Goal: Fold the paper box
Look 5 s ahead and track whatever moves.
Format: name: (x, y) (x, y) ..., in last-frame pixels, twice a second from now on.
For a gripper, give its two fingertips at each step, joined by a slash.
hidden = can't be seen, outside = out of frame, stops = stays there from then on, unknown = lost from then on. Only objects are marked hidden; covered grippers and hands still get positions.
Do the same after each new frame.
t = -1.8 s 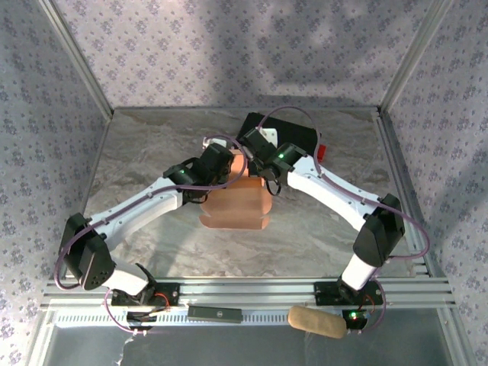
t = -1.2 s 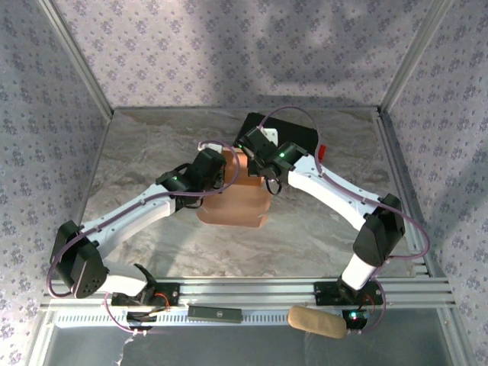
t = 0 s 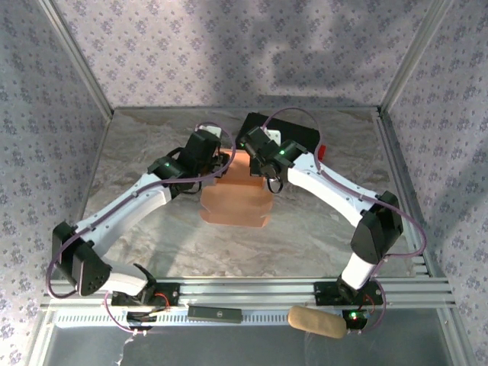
orange paper box: (237, 188) (236, 188) (234, 188) (234, 185) (236, 182) (238, 181) (221, 190) (220, 200) (226, 201) (224, 197) (223, 195)
robot's left gripper: (207, 155)/(223, 158) (212, 157)/(218, 158) (216, 156)/(219, 157) (205, 163)/(224, 164) (199, 200)/(215, 192) (212, 202)/(220, 198) (208, 197)/(208, 197) (209, 184)/(209, 184) (220, 186)/(220, 186) (227, 171)/(230, 182) (169, 174)/(188, 184)
robot's right gripper: (264, 165)/(266, 165) (263, 165)/(265, 165) (263, 166)/(265, 166) (265, 168)/(266, 169) (268, 175)/(270, 176) (269, 176)/(270, 177) (259, 179)/(271, 186) (269, 163)/(286, 169) (268, 181)/(281, 179) (263, 188)/(276, 186) (250, 178)/(262, 173)

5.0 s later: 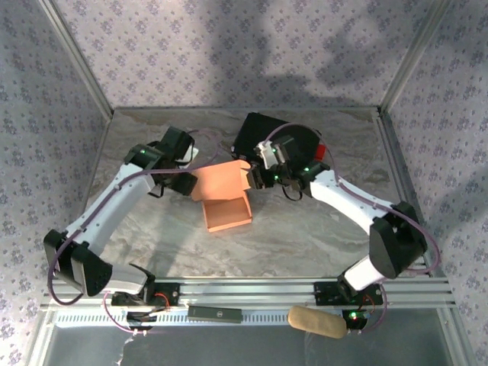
orange paper box: (223, 195) (224, 195) (225, 196) (226, 196) (224, 194) (225, 196) (227, 197) (230, 199) (232, 200) (234, 193) (229, 193)
robot's left gripper: (169, 175)/(188, 185) (181, 181)/(196, 188) (189, 184)/(199, 188) (195, 189)/(199, 190) (199, 183)/(200, 183) (202, 183)/(203, 183) (202, 190)/(202, 190) (206, 194)/(206, 194) (209, 196)/(209, 196) (210, 191)/(210, 191) (196, 185)/(196, 185)
robot's right gripper: (249, 178)/(262, 173) (246, 181)/(255, 176) (245, 182)/(251, 178) (245, 182)/(248, 180) (245, 182)/(246, 182) (246, 186)/(246, 186) (244, 186)/(244, 186) (249, 190)/(249, 190) (252, 195)/(255, 194) (254, 195)/(255, 194) (267, 177)/(275, 177)

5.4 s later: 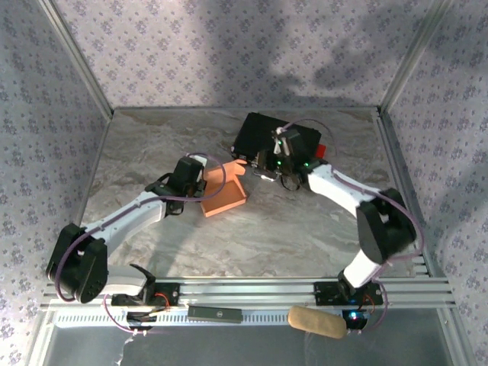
robot's left gripper: (194, 182)/(195, 182) (198, 176)/(198, 177) (200, 178)/(200, 178) (198, 182)/(203, 182) (200, 183)/(200, 183) (207, 183)/(207, 183) (206, 186)/(207, 186) (202, 184)/(202, 184) (200, 178)/(200, 178) (201, 176)/(201, 176) (194, 174)/(202, 176)
robot's right gripper: (261, 158)/(267, 158) (245, 169)/(248, 169) (244, 175)/(248, 176) (244, 175)/(247, 176) (244, 175)/(247, 176) (249, 178)/(252, 178) (253, 181)/(256, 182) (251, 176)/(260, 173) (243, 169)/(253, 163) (242, 166)/(246, 163) (247, 166)/(247, 166)

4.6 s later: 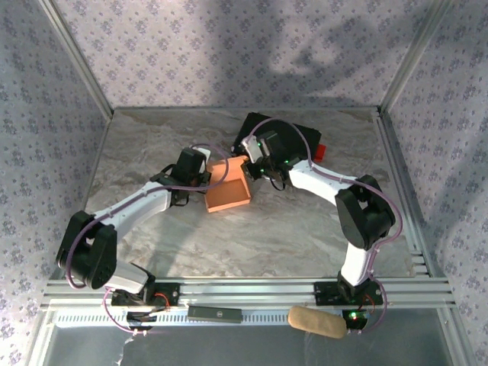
orange paper box: (226, 185) (224, 179) (224, 180) (224, 182) (225, 185) (227, 189) (230, 192) (231, 192) (231, 194) (227, 193) (227, 192)
robot's left gripper: (201, 176)/(201, 176) (192, 174)/(199, 175) (198, 176)/(200, 176) (202, 178)/(202, 178) (204, 181)/(204, 181) (205, 185)/(205, 185) (206, 187)/(206, 187) (207, 188)/(207, 188) (205, 192)/(212, 191) (184, 189)/(200, 183) (194, 179)/(206, 169)
robot's right gripper: (244, 167)/(247, 165) (246, 166)/(247, 166) (246, 167)/(246, 166) (245, 170)/(245, 170) (245, 173)/(245, 173) (243, 176)/(247, 175) (245, 177)/(249, 176) (249, 185)/(252, 184) stops

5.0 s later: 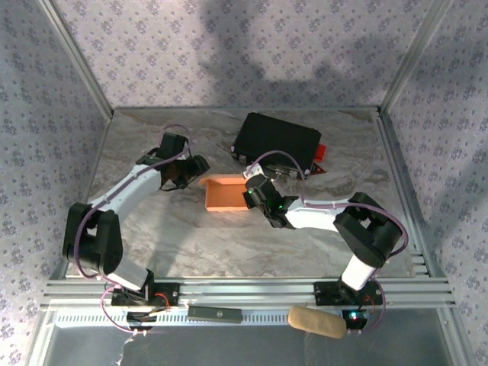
robot's left gripper: (193, 178)/(205, 169) (203, 180)/(213, 171) (208, 182)/(213, 175) (208, 181)/(211, 176) (206, 186)/(209, 182) (205, 186)/(207, 184) (205, 184)/(206, 183) (202, 184)/(204, 181) (204, 181)/(205, 180) (203, 174)/(204, 173) (202, 174)/(202, 173)
robot's right gripper: (252, 185)/(252, 185) (251, 183)/(251, 183) (251, 184)/(251, 184) (251, 184)/(251, 184) (246, 188)/(255, 185) (259, 174)/(270, 175) (254, 174)/(266, 181) (251, 184)/(263, 191) (239, 181)/(249, 190) (245, 177)/(254, 186) (243, 182)/(253, 192)

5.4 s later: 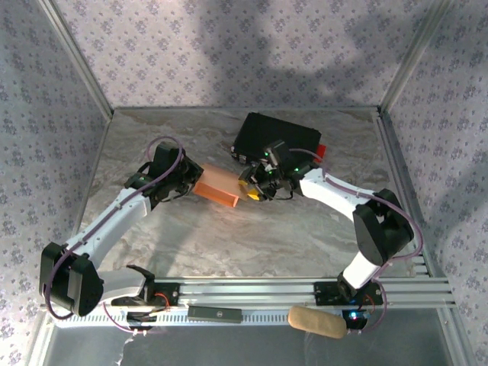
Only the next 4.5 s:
orange paper box: (219, 186) (218, 186) (218, 187) (217, 187) (217, 197) (216, 205) (214, 207) stops
robot's left gripper: (200, 173)/(201, 172) (199, 174)/(200, 173) (199, 174)/(200, 173) (198, 175)/(198, 174) (199, 186)/(200, 184) (192, 204)/(197, 198) (186, 213)/(195, 206) (181, 218)/(194, 210) (178, 220)/(191, 210) (181, 223)/(193, 216)
robot's right gripper: (240, 183)/(248, 193) (249, 176)/(258, 189) (237, 180)/(246, 192) (230, 182)/(237, 191) (234, 189)/(241, 195) (237, 192)/(243, 196) (240, 199)/(248, 202) (231, 203)/(241, 205) (238, 215)/(250, 219) (238, 205)/(250, 209)

